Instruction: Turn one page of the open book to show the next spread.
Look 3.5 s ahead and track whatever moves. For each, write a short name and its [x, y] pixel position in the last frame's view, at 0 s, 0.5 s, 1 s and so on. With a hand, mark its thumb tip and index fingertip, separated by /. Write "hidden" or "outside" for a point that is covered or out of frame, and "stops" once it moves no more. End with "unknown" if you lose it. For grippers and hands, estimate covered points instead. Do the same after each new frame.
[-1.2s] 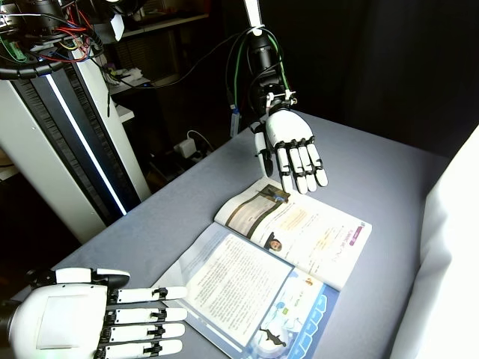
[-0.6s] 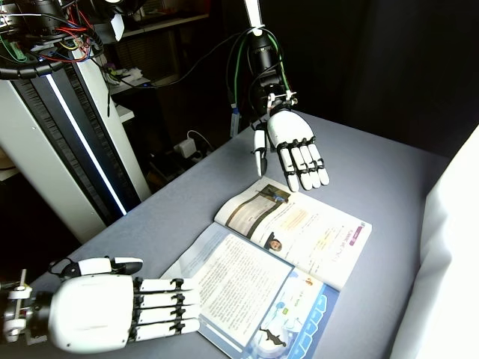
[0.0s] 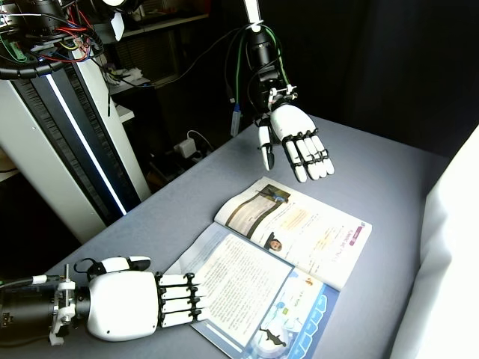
book page with blue printed front: [249, 297] [260, 288] [280, 258] [292, 228] [294, 227] [297, 226] [297, 227] [294, 229]
left white robot hand: [150, 263]/[204, 279] [163, 257]/[216, 272] [194, 233]/[243, 241] [210, 199]/[258, 198] [195, 172]/[246, 162] [179, 145]/[234, 125] [163, 167]/[222, 158] [147, 222]/[210, 238]
right white robot hand: [269, 170]/[302, 181] [266, 168]/[300, 179] [264, 169]/[297, 183] [263, 169]/[297, 184] [263, 165]/[301, 179] [264, 160]/[305, 173] [267, 157]/[306, 166] [271, 155]/[307, 158]

